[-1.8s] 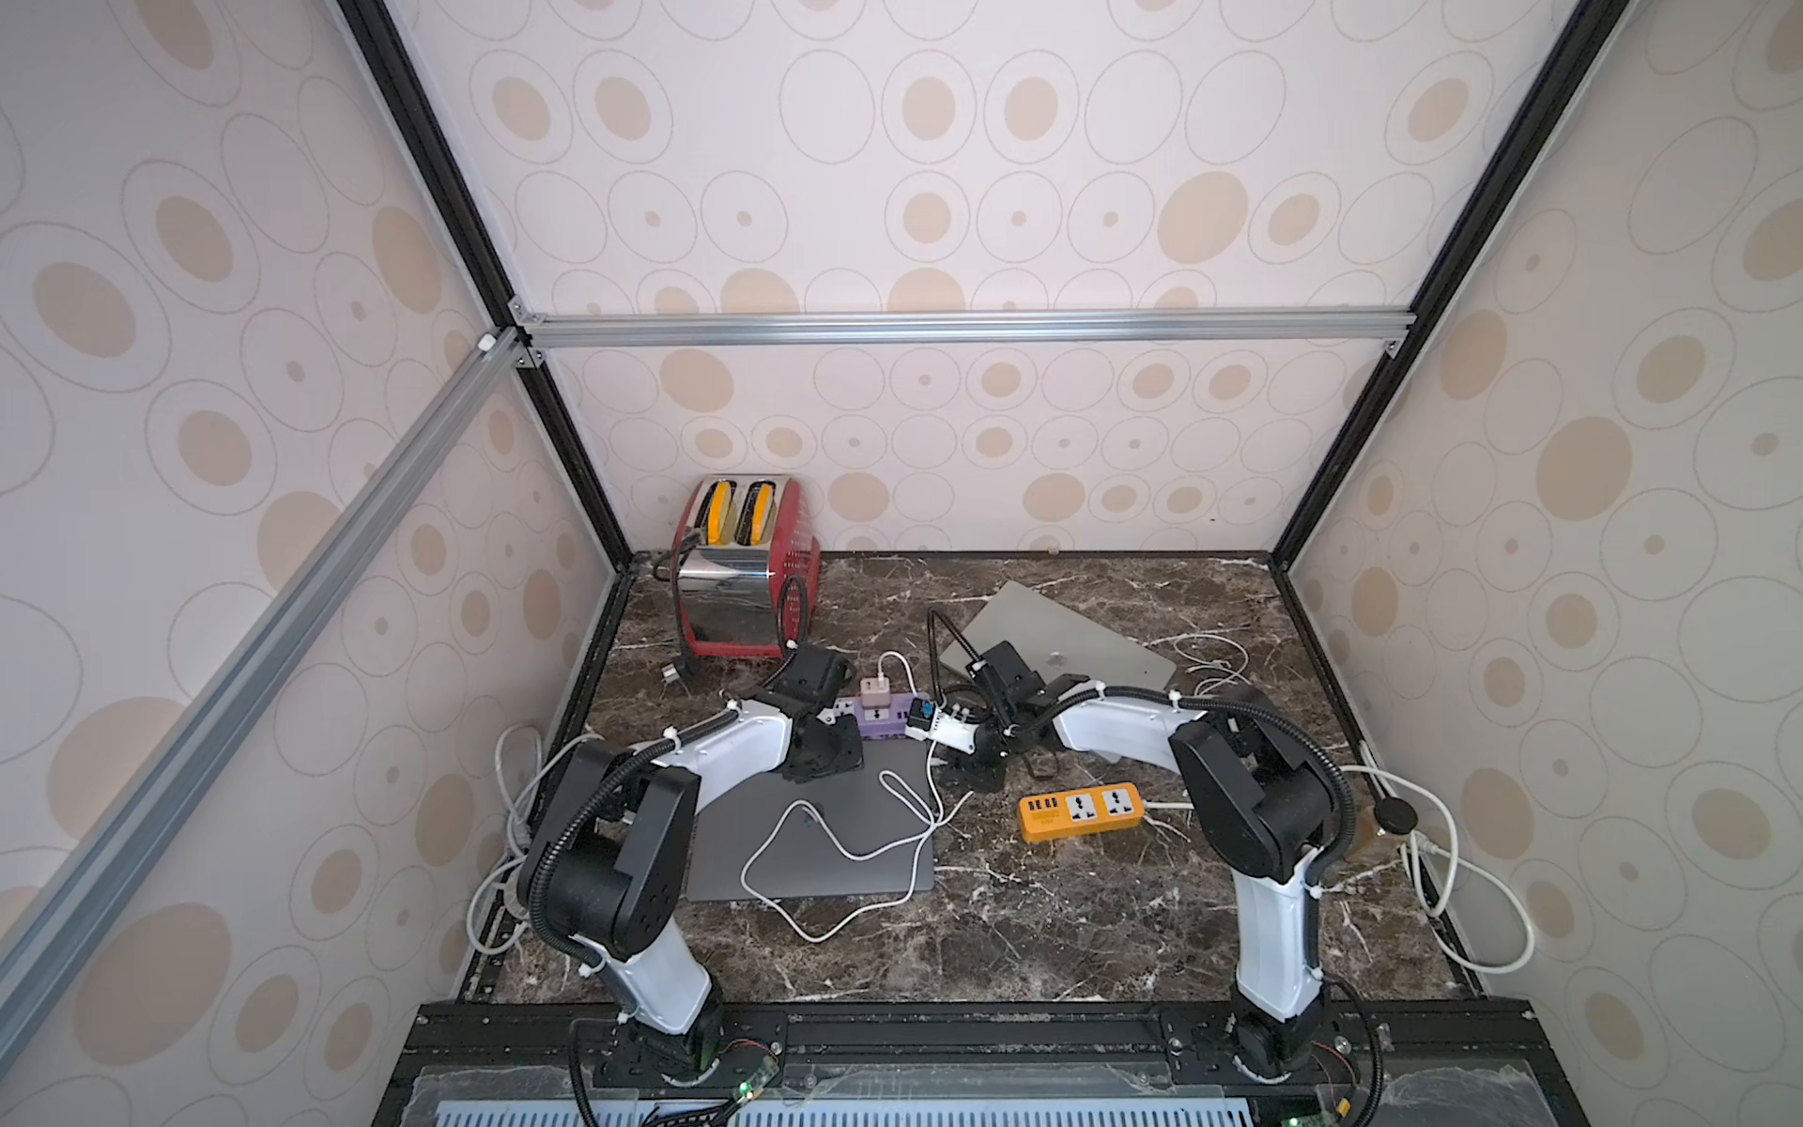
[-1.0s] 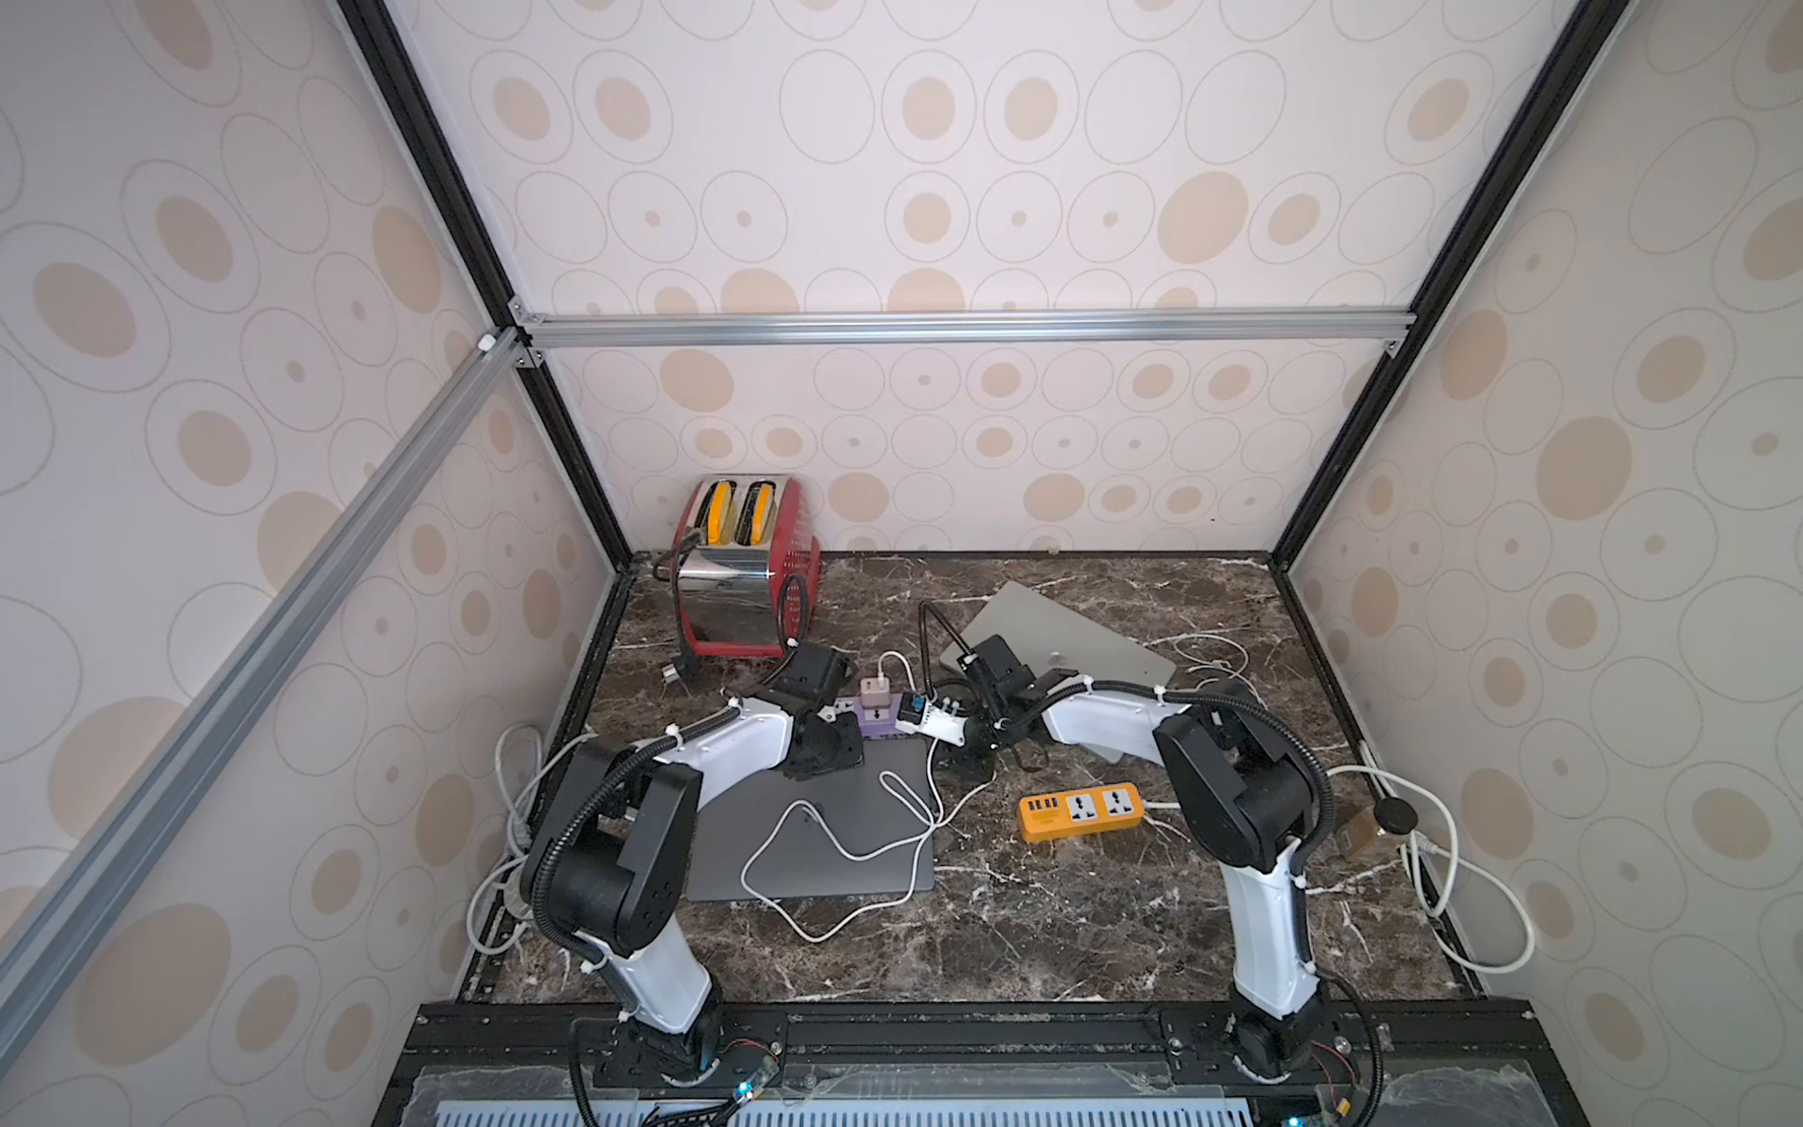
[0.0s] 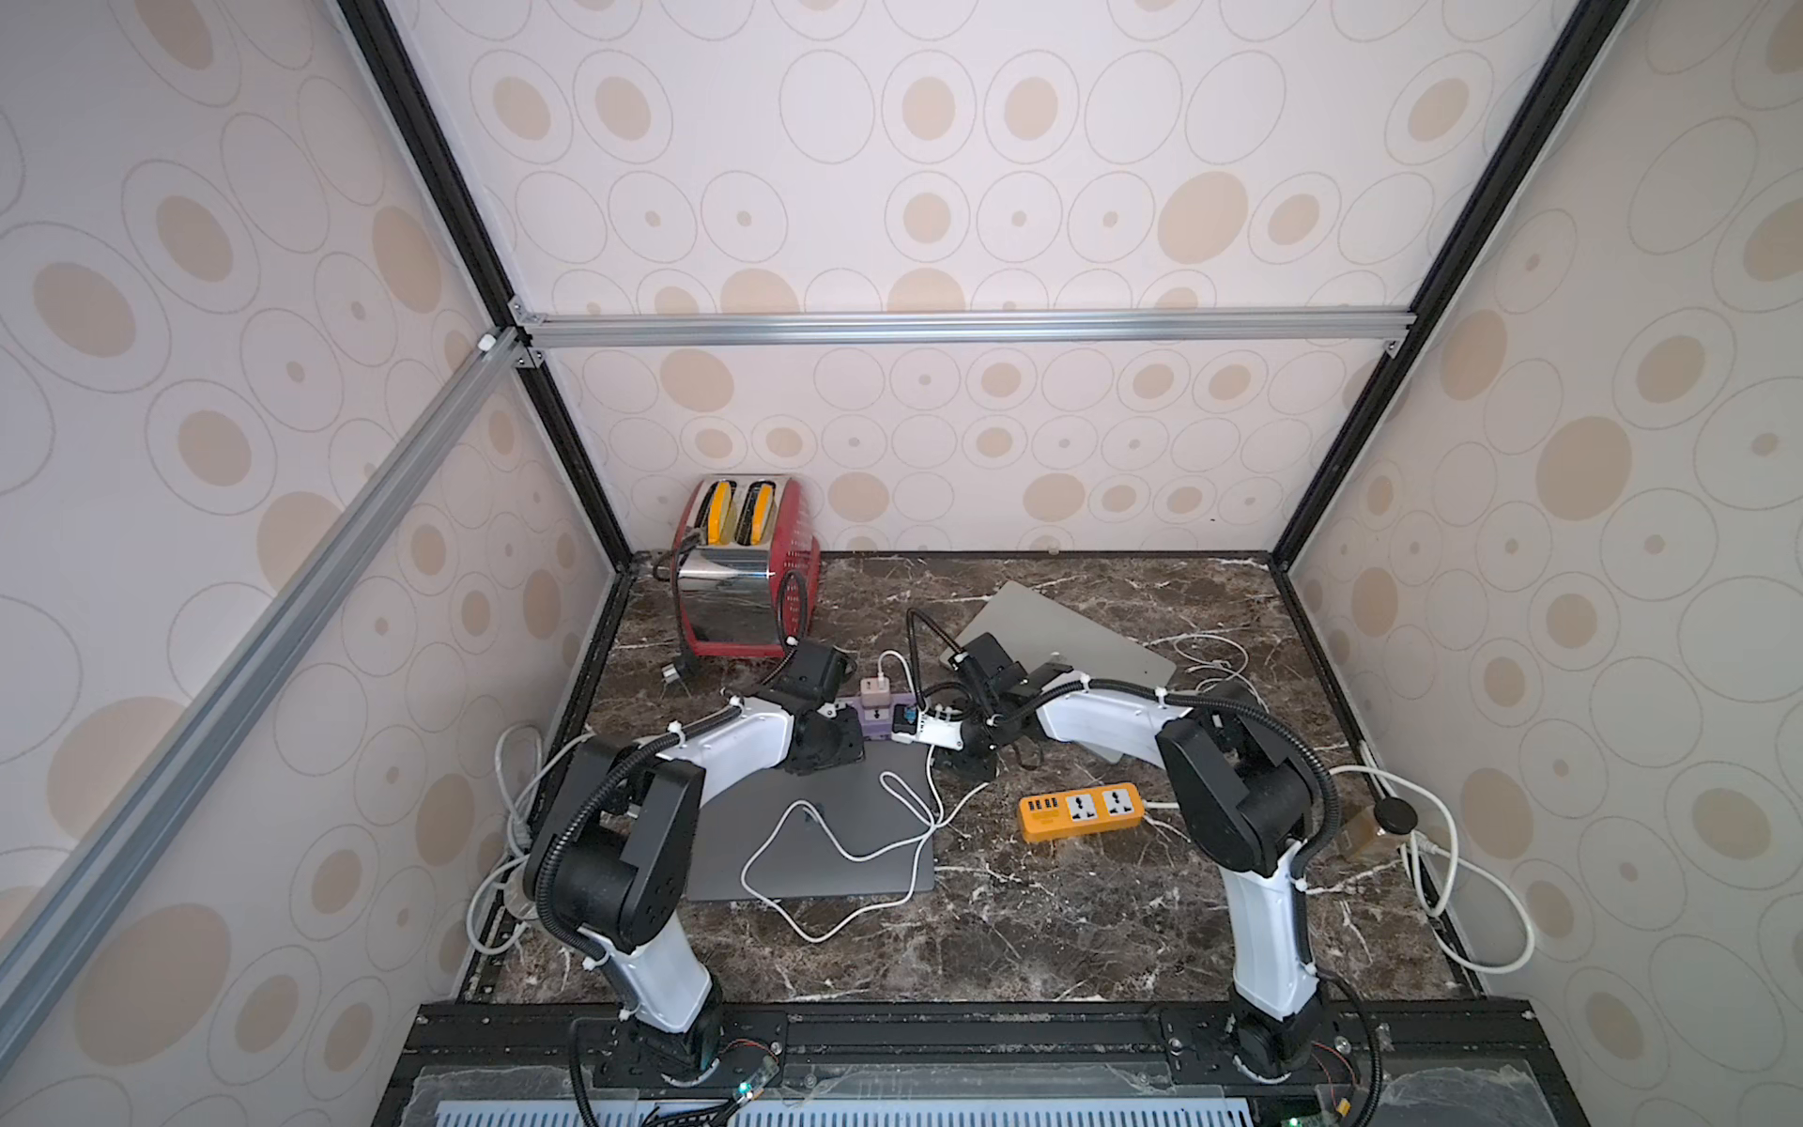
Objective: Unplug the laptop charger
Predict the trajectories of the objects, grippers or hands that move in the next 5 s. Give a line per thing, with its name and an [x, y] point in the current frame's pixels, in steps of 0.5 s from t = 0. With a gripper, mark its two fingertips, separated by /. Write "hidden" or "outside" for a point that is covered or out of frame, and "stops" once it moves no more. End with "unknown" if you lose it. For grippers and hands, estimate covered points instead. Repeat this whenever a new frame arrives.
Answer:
robot's left gripper: [830, 757]/[859, 747] [830, 754]/[861, 744] [821, 751]/[855, 741] [816, 689]/[849, 678] [825, 692]/[857, 681] [827, 695]/[858, 684] [826, 696]/[858, 684] [825, 694]/[856, 683] [833, 683]/[864, 671] [838, 694]/[869, 681] [836, 700]/[866, 687]
robot's right gripper: [941, 766]/[941, 761] [971, 767]/[973, 760] [971, 743]/[983, 717] [931, 664]/[948, 632] [901, 674]/[915, 640] [889, 688]/[898, 663] [878, 678]/[882, 664] [877, 685]/[879, 678] stops

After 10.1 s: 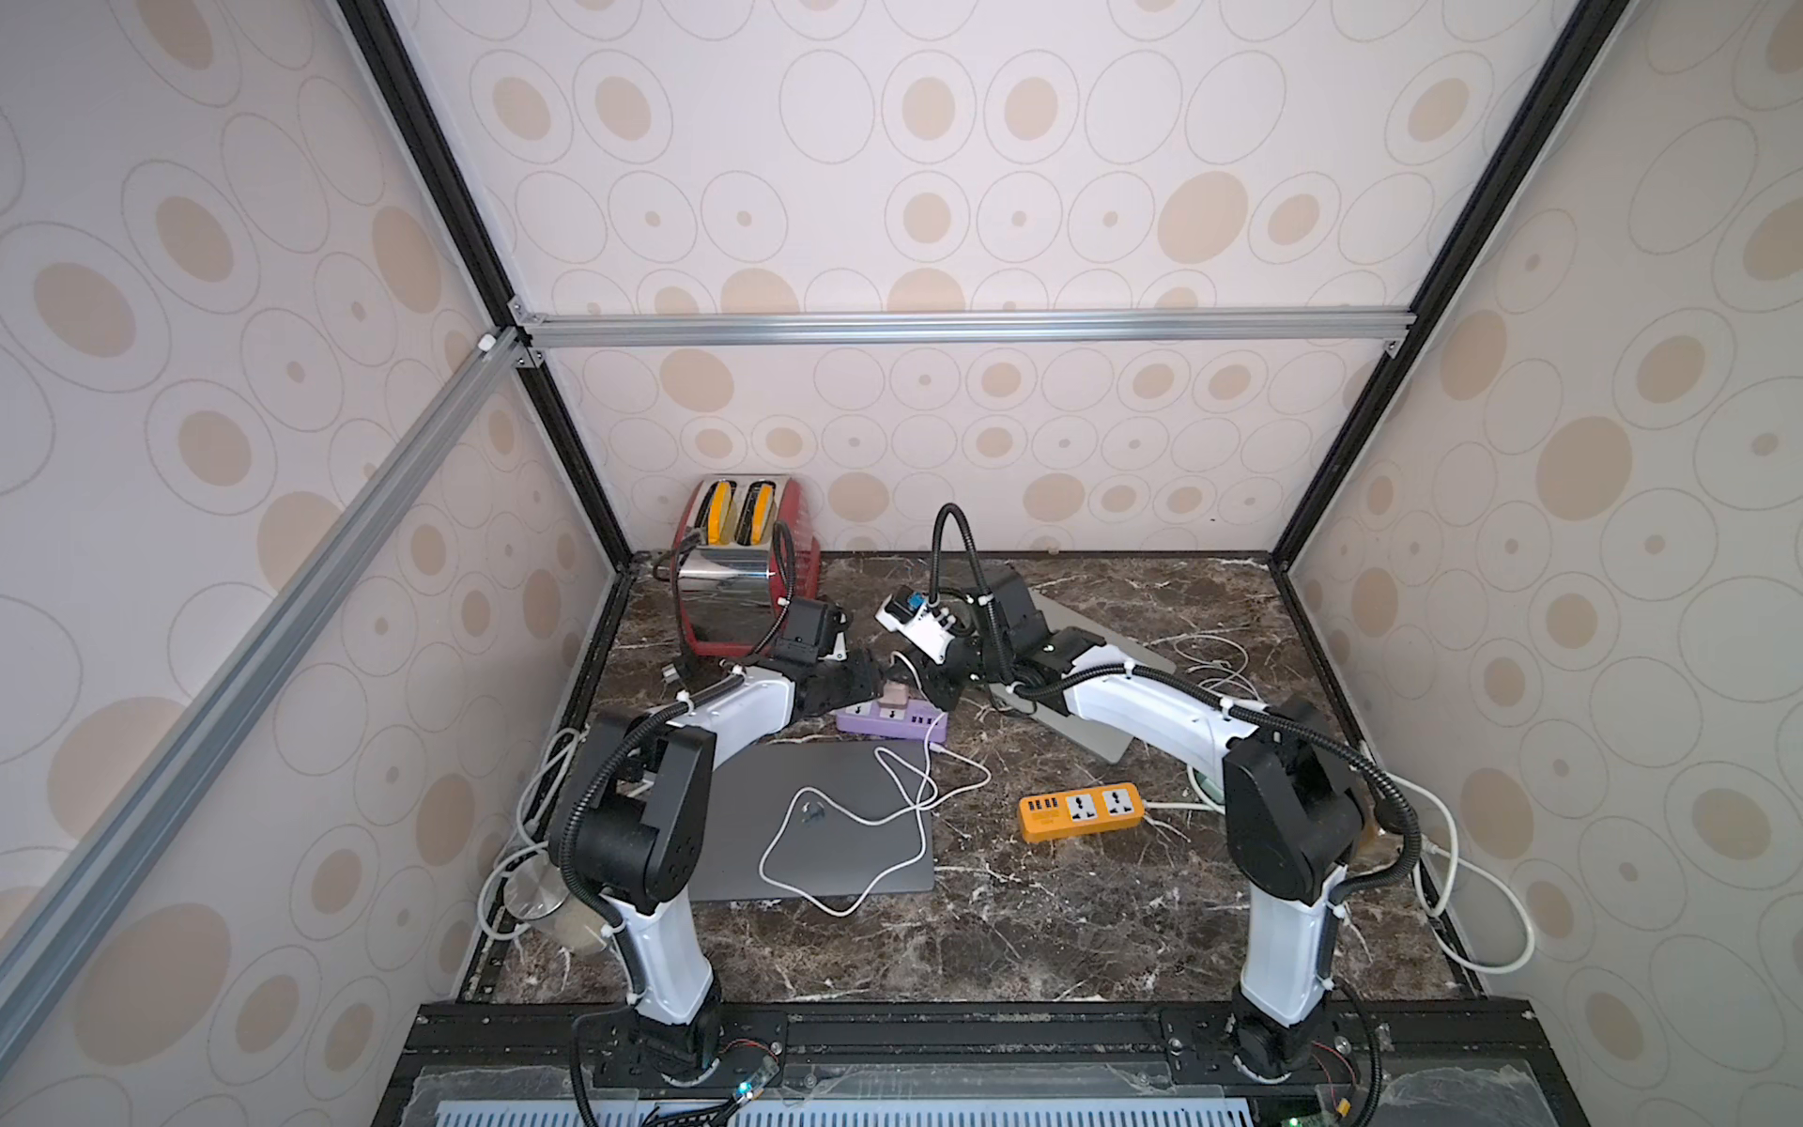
white charging cable: [879, 817] [876, 817] [873, 820] [873, 820] [873, 820] [873, 820] [872, 822] [851, 786] [814, 752] [783, 738] [773, 756]
robot's left gripper: [849, 691]/[880, 680] [836, 702]/[875, 692] [826, 737]/[878, 734] [861, 804]/[919, 813] [888, 789]/[945, 804] [891, 791]/[935, 807] [915, 794]/[928, 798] [894, 714]/[902, 716] [732, 596]/[741, 595] [607, 570]/[616, 567] [707, 701]/[727, 695]
robot's right gripper: [890, 675]/[893, 670] [916, 759]/[920, 755] [917, 761]/[935, 741] [966, 759]/[995, 732] [1013, 766]/[1048, 740] [1019, 766]/[1053, 741] [1020, 766]/[1055, 741] [1022, 763]/[1058, 738] [978, 718]/[1011, 691] [965, 723]/[996, 697] [964, 724]/[995, 698]

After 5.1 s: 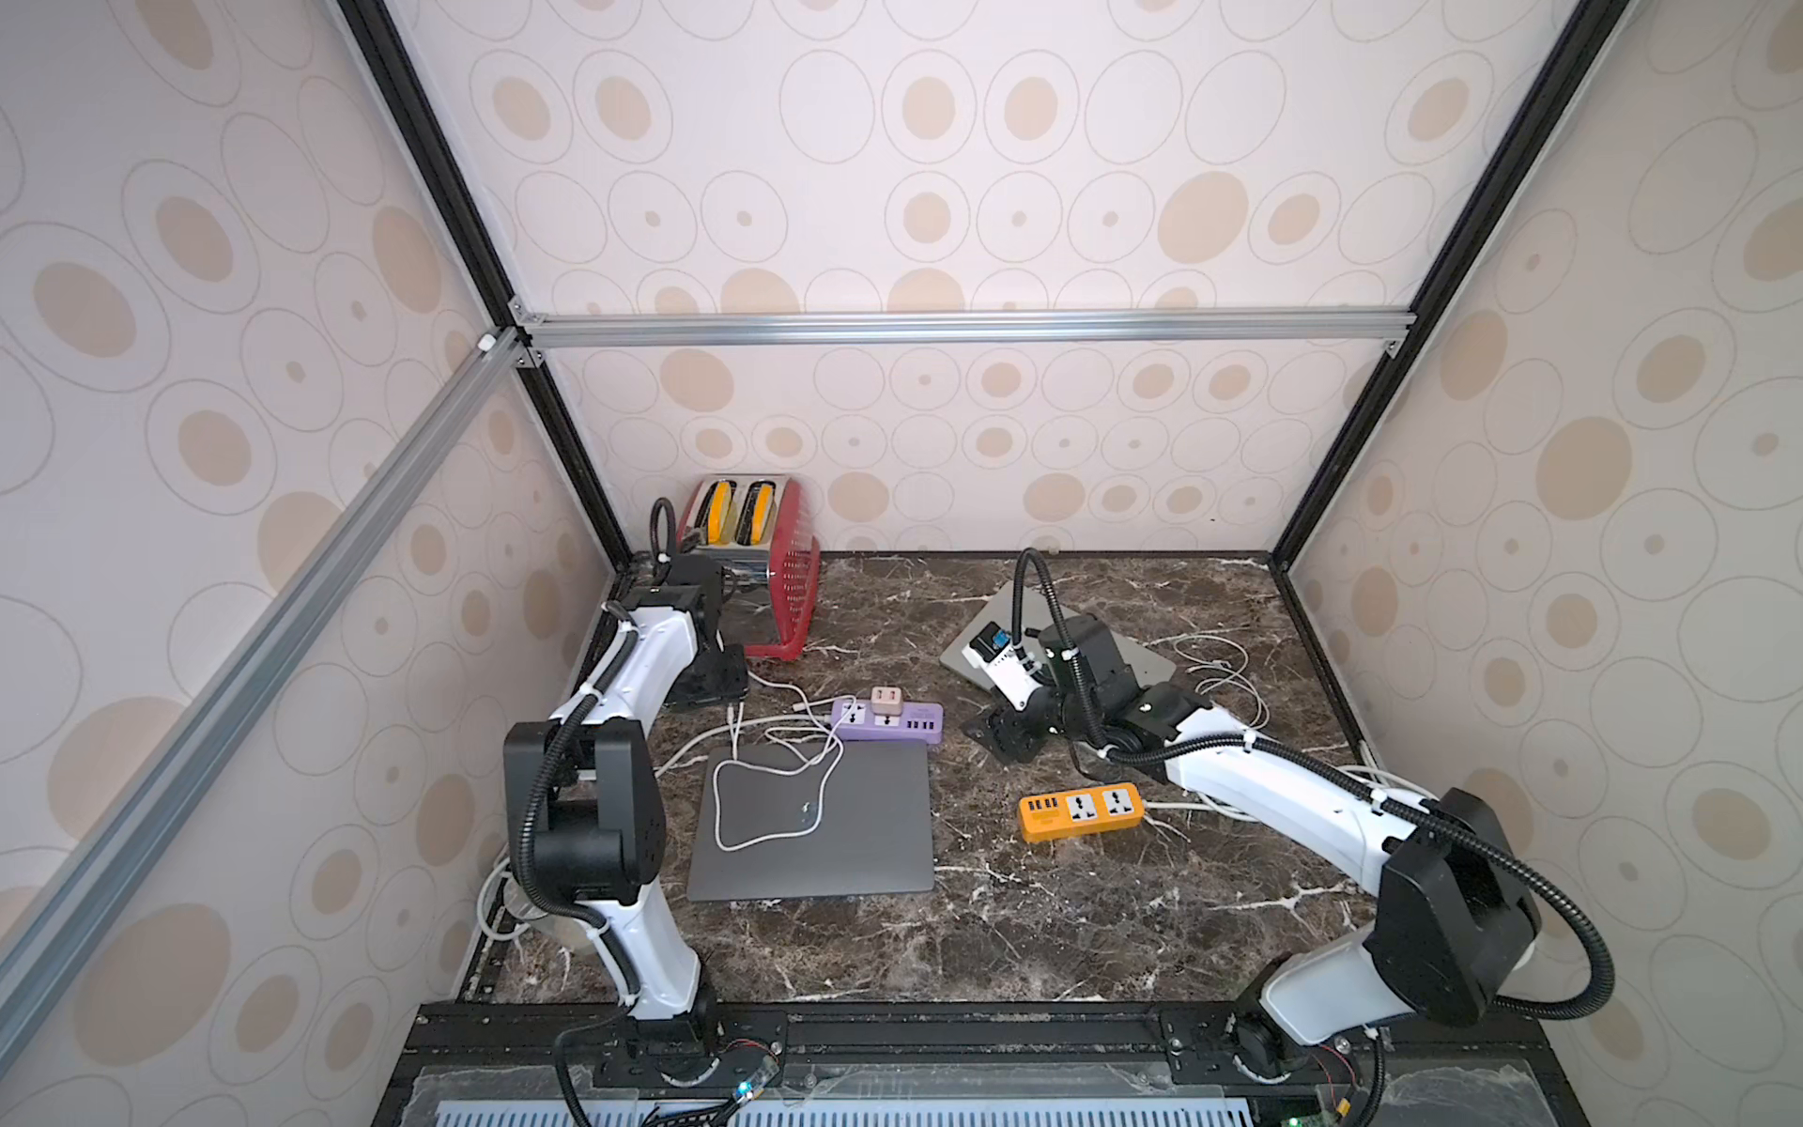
white charging cable: [772, 761] [772, 765] [762, 758] [744, 745] [735, 732] [734, 723] stops
robot's left gripper: [707, 706]/[741, 697] [764, 725]/[813, 726] [797, 750]/[837, 758] [791, 746]/[793, 747] [746, 669]/[750, 669] [782, 680]/[819, 680] [864, 684]/[902, 682] [862, 694]/[899, 693] [864, 696]/[899, 695] stops
robot's right gripper: [964, 725]/[994, 699] [966, 737]/[996, 711] [971, 744]/[1001, 718] [973, 742]/[1004, 716] [955, 733]/[984, 708] [932, 727]/[959, 703] [943, 717]/[971, 702] [940, 710]/[966, 701] [931, 720]/[952, 715] stops

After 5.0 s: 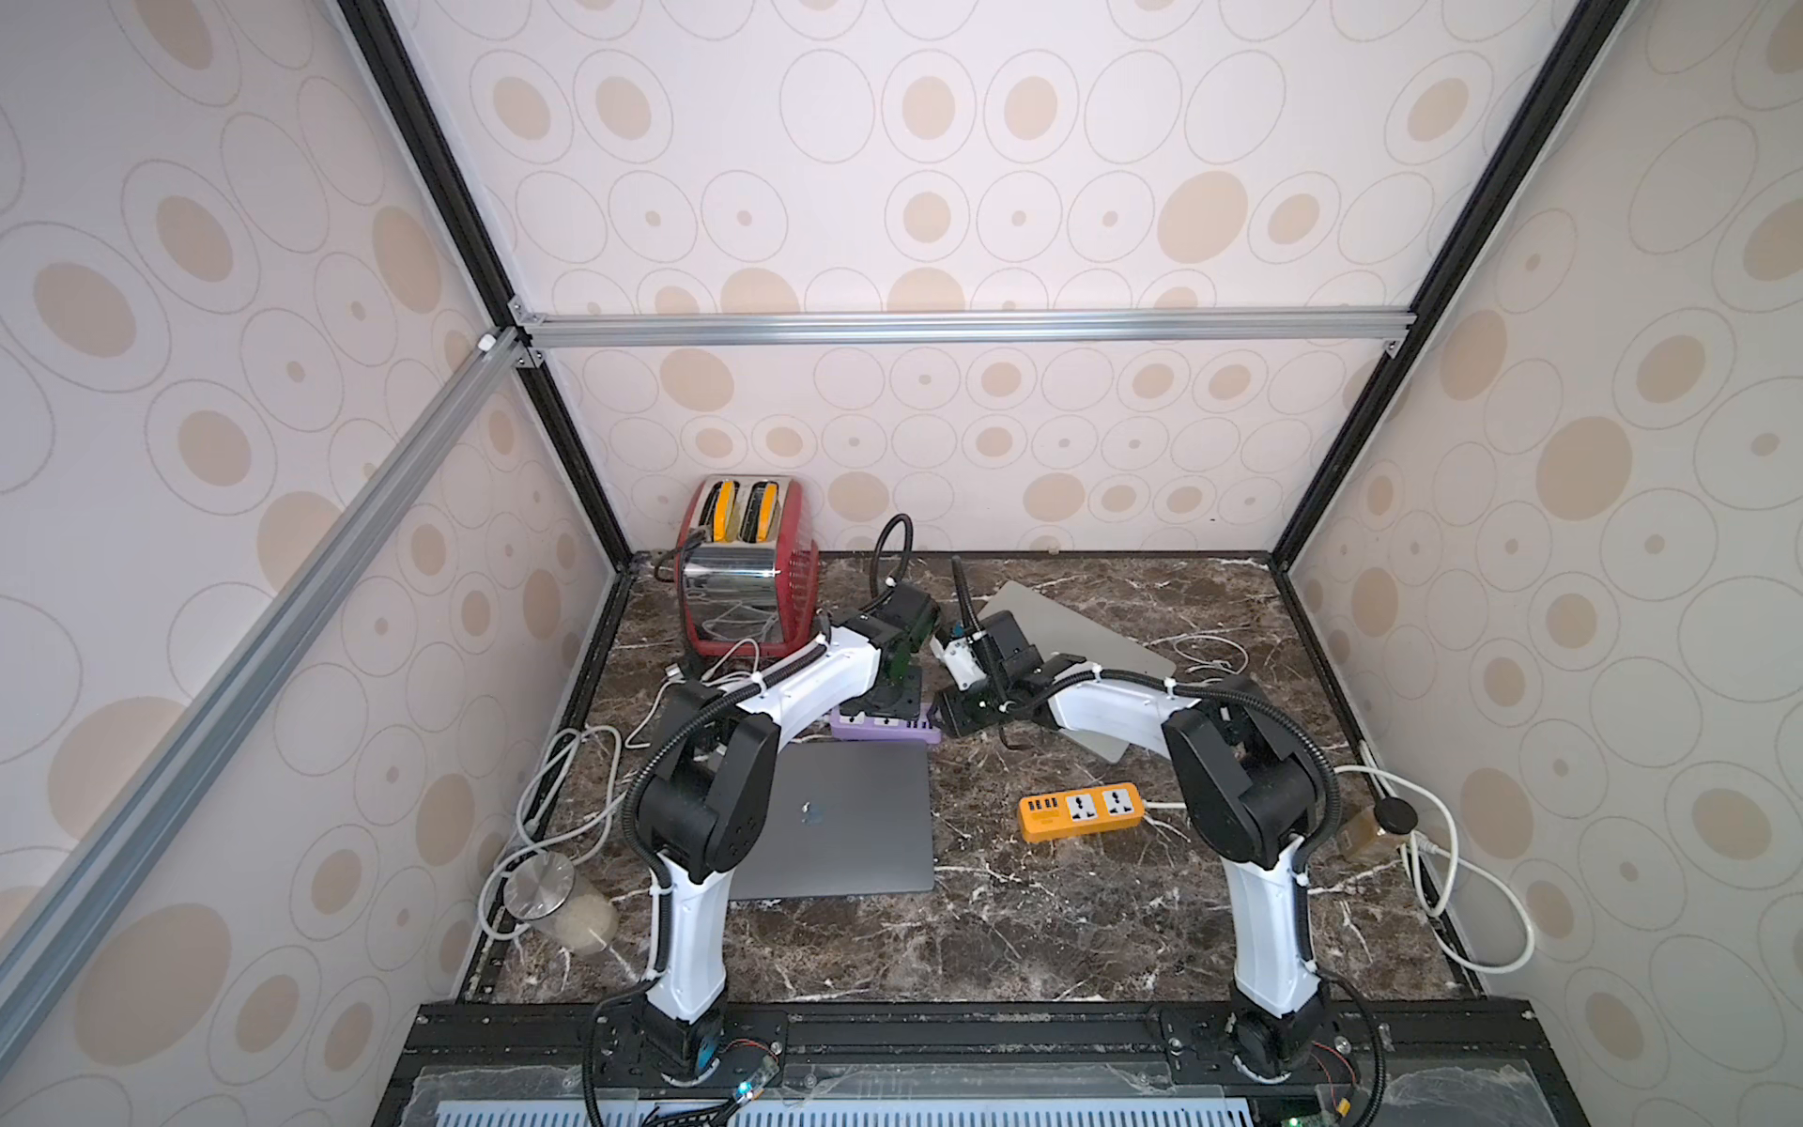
robot's left gripper: [867, 706]/[906, 707] [872, 712]/[907, 712] [873, 706]/[907, 706] [879, 705]/[904, 704] [877, 688]/[903, 687] [828, 675]/[853, 677] [796, 693]/[820, 701] [791, 689]/[819, 699] [799, 670]/[835, 680] [756, 662]/[828, 668] [695, 709]/[765, 705]
robot's right gripper: [930, 717]/[949, 713] [930, 717]/[949, 714] [930, 718]/[948, 714] [930, 717]/[948, 713] [929, 716]/[947, 712] [932, 720]/[952, 715] [948, 719]/[969, 714] [951, 723]/[972, 718] [951, 724]/[973, 718] [992, 693]/[1052, 669] [1164, 758]/[1240, 748]

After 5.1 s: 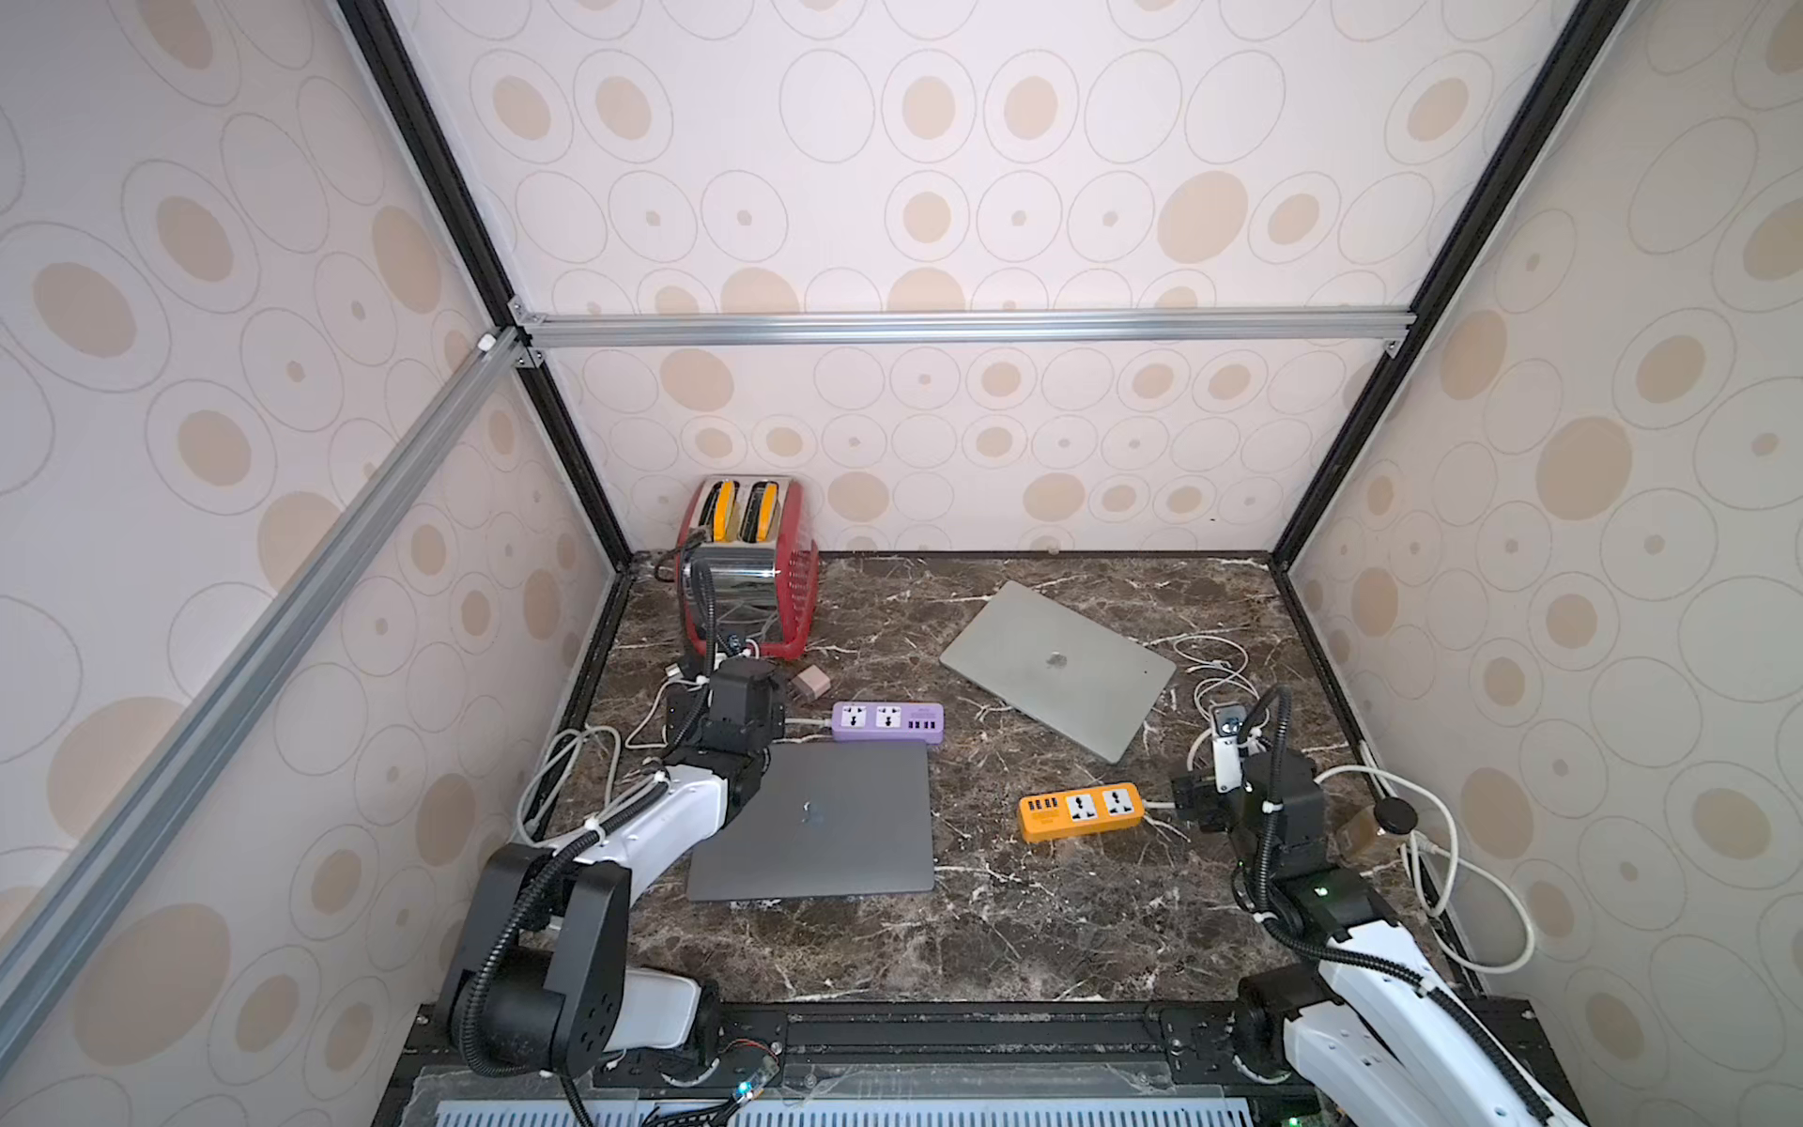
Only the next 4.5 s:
robot's left gripper: [690, 696]/[760, 690] [674, 729]/[743, 723] [674, 715]/[742, 707] [669, 716]/[737, 705] stops
robot's right gripper: [1185, 754]/[1264, 751] [1206, 757]/[1279, 763] [1172, 710]/[1239, 710] [1178, 709]/[1245, 711] [1179, 709]/[1247, 711] [1172, 705]/[1239, 705] [1178, 705]/[1245, 707] [1187, 708]/[1256, 713] [1178, 705]/[1246, 707] [1186, 717]/[1254, 722]

